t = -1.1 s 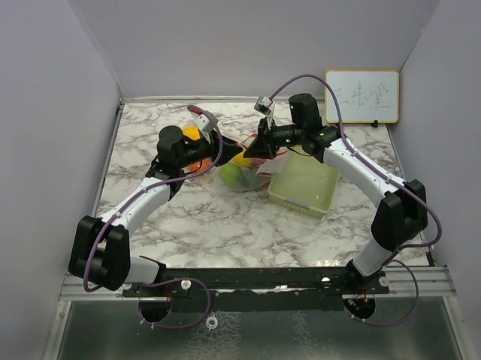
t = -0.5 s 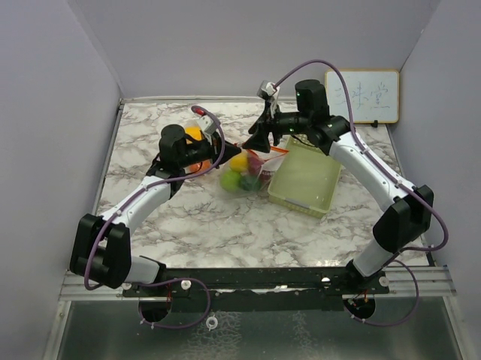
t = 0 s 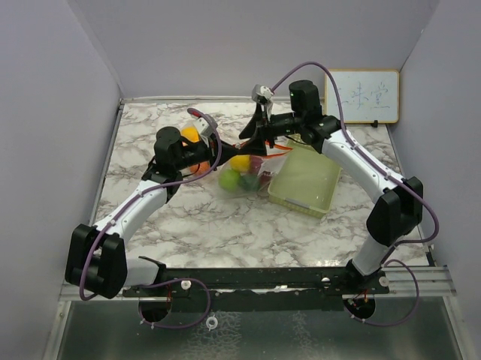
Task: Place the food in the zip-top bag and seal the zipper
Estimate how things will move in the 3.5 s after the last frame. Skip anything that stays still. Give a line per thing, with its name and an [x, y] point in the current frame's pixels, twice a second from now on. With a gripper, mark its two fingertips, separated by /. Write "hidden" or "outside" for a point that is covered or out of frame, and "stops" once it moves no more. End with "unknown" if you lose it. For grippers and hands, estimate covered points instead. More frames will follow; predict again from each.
clear zip-top bag with red zipper and toy food: [248, 169] [248, 170] [247, 168] [247, 167] [240, 163] stops
robot's left gripper: [241, 151]/[241, 151] [240, 152]/[240, 152] [240, 153]/[240, 153] [226, 145]/[226, 145] [214, 139]/[214, 139] [211, 137]/[211, 137] [181, 121]/[203, 118] [164, 126]/[187, 117]
robot's right gripper: [238, 151]/[238, 138] [237, 152]/[236, 143] [235, 149]/[235, 147] [247, 146]/[248, 145] [274, 142]/[275, 141] [283, 145]/[288, 142] [278, 127]/[303, 119] [277, 125]/[301, 118]

